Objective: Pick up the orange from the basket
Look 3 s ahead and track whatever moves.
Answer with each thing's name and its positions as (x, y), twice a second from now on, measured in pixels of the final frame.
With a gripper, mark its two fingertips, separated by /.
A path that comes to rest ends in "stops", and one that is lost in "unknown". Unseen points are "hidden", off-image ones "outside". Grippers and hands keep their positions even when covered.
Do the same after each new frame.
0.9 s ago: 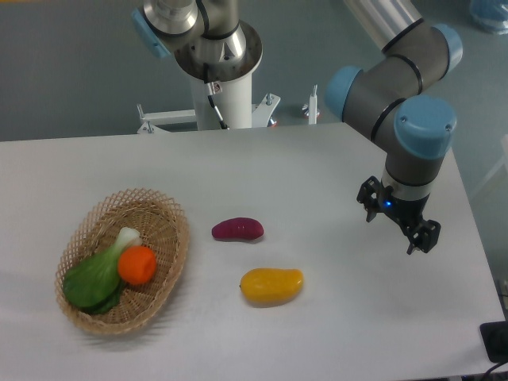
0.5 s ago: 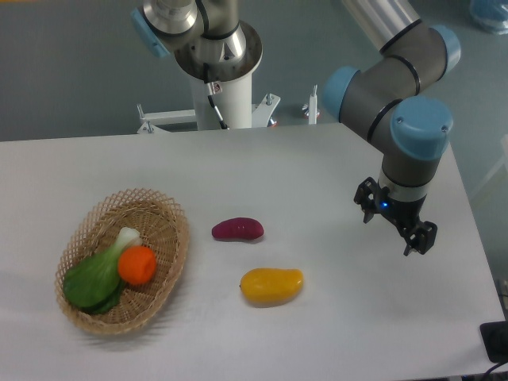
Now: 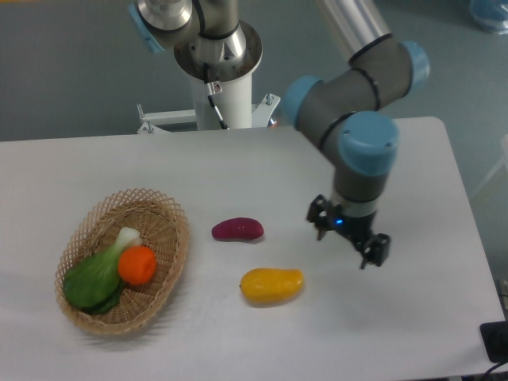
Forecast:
orange: (137, 265) (137, 265) (137, 265) (137, 265) (138, 268) (152, 276) (167, 284)
gripper: (364, 263)/(323, 238) (278, 285)/(237, 262) (192, 283)/(153, 260) (152, 264)/(114, 244) (155, 270)/(119, 253) (149, 271)/(129, 263) (162, 283)/(144, 277)

